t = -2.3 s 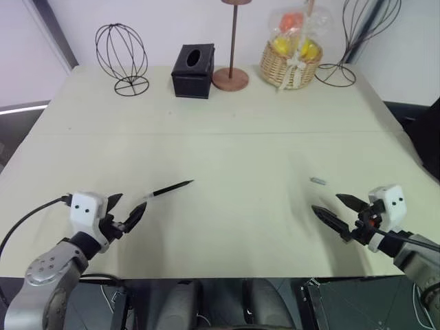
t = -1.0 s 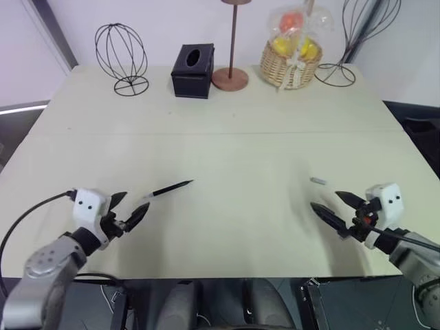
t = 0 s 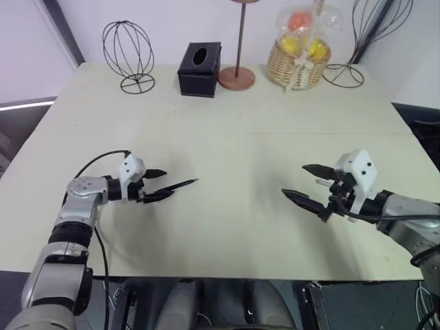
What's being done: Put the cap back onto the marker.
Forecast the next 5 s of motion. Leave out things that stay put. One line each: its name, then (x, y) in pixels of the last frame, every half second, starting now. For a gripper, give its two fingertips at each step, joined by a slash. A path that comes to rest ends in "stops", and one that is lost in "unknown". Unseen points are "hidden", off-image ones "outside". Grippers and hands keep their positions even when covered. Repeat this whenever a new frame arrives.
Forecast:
black marker: (173, 187) (179, 187) (182, 186) (181, 185) (181, 184) (180, 183) (179, 183) (179, 183) (181, 163) (205, 168) (215, 169)
left gripper: (167, 173)/(175, 192) (178, 176)/(184, 197) (185, 178)/(190, 199) (188, 174)/(194, 194) (190, 170)/(197, 190) (191, 168)/(199, 187) (191, 171)/(197, 184) (193, 176)/(194, 179) (195, 158)/(196, 162) (219, 167)/(220, 171) (229, 168)/(229, 172)
right gripper: (302, 166)/(281, 190) (305, 166)/(284, 189) (307, 167)/(286, 188) (306, 168)/(284, 189) (306, 170)/(283, 189) (305, 171)/(282, 190) (305, 170)/(281, 190) (305, 169)/(281, 188) (330, 161)/(305, 179) (345, 163)/(323, 182) (334, 168)/(315, 186)

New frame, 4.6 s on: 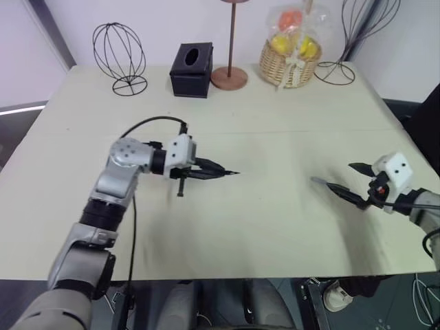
black marker: (211, 171) (217, 169) (214, 168) (211, 166) (207, 164) (221, 164) (230, 166) (232, 168) (232, 173) stops
translucent gray marker cap: (319, 181) (319, 181) (319, 180) (319, 180) (307, 166) (280, 168) (272, 171) (269, 171) (266, 175) (261, 177) (259, 176)
left gripper: (225, 170)/(225, 174) (230, 167)/(230, 171) (228, 165)/(228, 169) (225, 163)/(226, 167) (222, 161)/(222, 165) (235, 162)/(235, 166) (244, 164)/(244, 169) (246, 166)/(246, 171) (246, 171)/(246, 176) stops
right gripper: (348, 164)/(326, 184) (331, 169)/(312, 187) (326, 174)/(314, 185) (321, 178)/(316, 183) (307, 164)/(304, 168) (280, 166)/(278, 171) (272, 168)/(271, 174) (269, 168)/(267, 175) (266, 172)/(265, 178) (261, 174)/(260, 181) (259, 173)/(258, 180)

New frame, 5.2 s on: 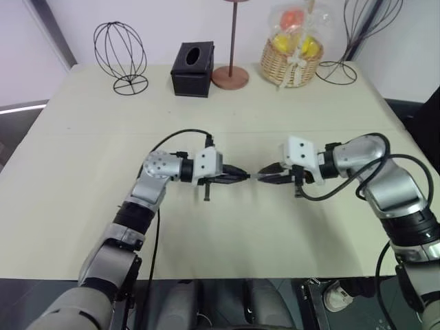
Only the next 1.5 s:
black marker: (234, 175) (213, 163) (182, 153) (152, 166)
translucent gray marker cap: (258, 176) (235, 158) (198, 142) (161, 154)
left gripper: (247, 173)/(247, 178) (227, 158)/(228, 162) (192, 143)/(198, 146) (153, 152)/(172, 156)
right gripper: (258, 173)/(257, 179) (291, 160)/(283, 174) (325, 147)/(307, 158) (322, 145)/(304, 155)

